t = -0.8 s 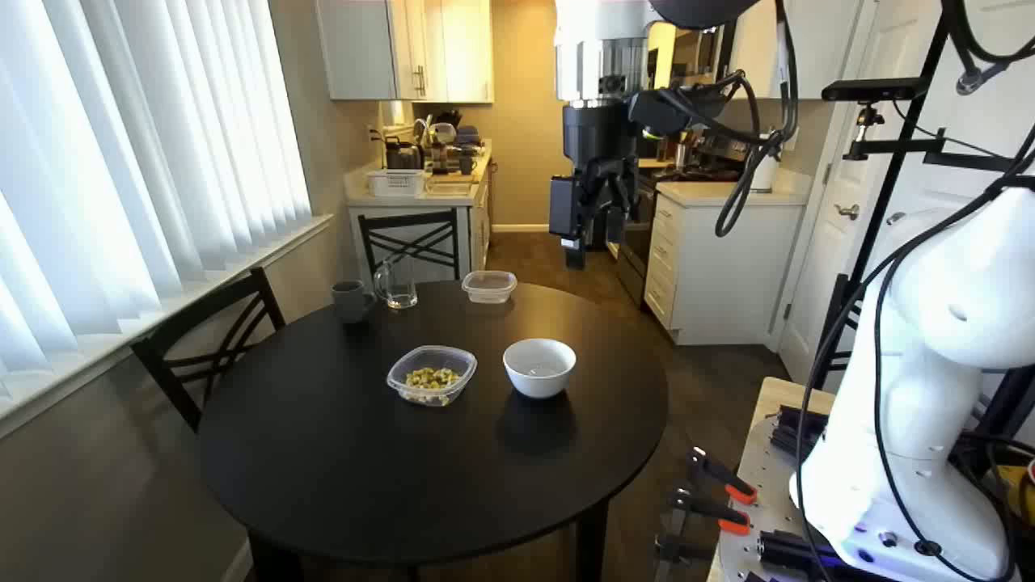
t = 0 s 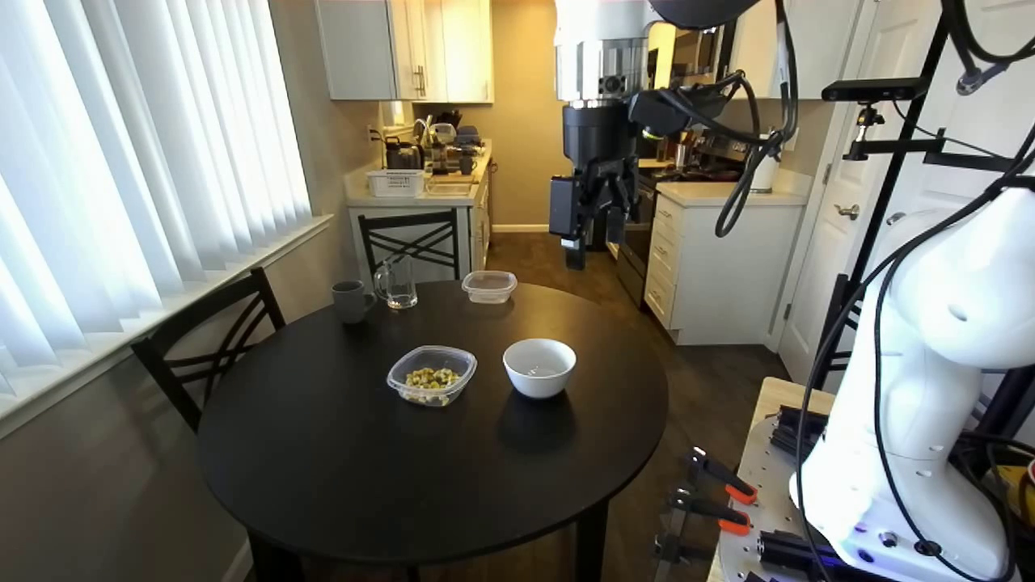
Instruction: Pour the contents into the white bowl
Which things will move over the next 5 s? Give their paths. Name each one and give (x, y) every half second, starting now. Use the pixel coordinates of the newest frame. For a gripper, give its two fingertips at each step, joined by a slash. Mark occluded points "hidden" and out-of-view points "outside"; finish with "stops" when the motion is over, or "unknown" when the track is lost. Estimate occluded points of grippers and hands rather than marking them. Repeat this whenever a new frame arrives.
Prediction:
clear plastic food container: (432, 375) (432, 375) (432, 375) (432, 375) (432, 375) (431, 375) (427, 373) (416, 367) (405, 361) (385, 329) (416, 298)
yellow food pieces: (430, 382) (430, 382) (430, 382) (430, 382) (430, 382) (430, 382) (428, 380) (418, 373) (408, 366) (387, 335) (416, 307)
black robot gripper: (576, 267)/(615, 241) (541, 261)/(590, 244) (489, 293)/(541, 288) (434, 334)/(486, 342) (428, 348)/(472, 363) (433, 358)/(469, 376) (443, 362)/(473, 376) (438, 356)/(458, 365) (432, 350)/(443, 355) (418, 315)/(424, 318) (444, 277)/(451, 280)

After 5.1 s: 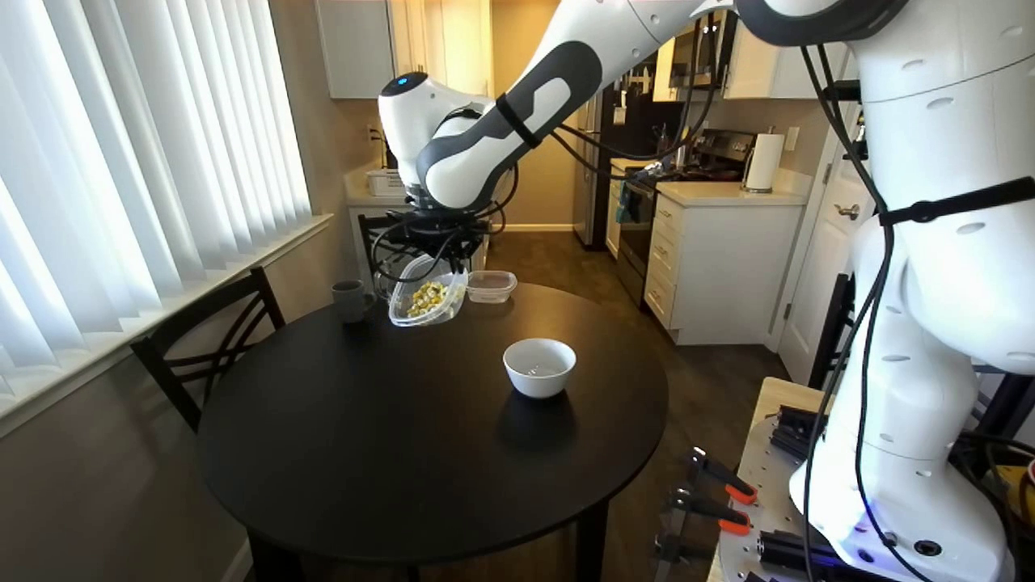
clear plastic food container: (429, 291) (471, 301) (509, 307) (545, 307) (571, 306) (575, 312) (581, 304) (585, 295) (584, 291) (581, 286) (571, 260)
yellow food pieces: (427, 301) (471, 308) (509, 314) (548, 314) (564, 322) (563, 338) (564, 338) (554, 357) (540, 370) stops
black robot gripper: (454, 268)/(461, 272) (491, 272)/(497, 273) (526, 278)/(532, 278) (555, 278)/(561, 275) (577, 276)/(584, 272) (580, 281)/(587, 276) (585, 273)/(591, 267) (587, 267)/(593, 260) (585, 263)/(590, 257) (583, 260)/(588, 254) (571, 236)/(576, 230)

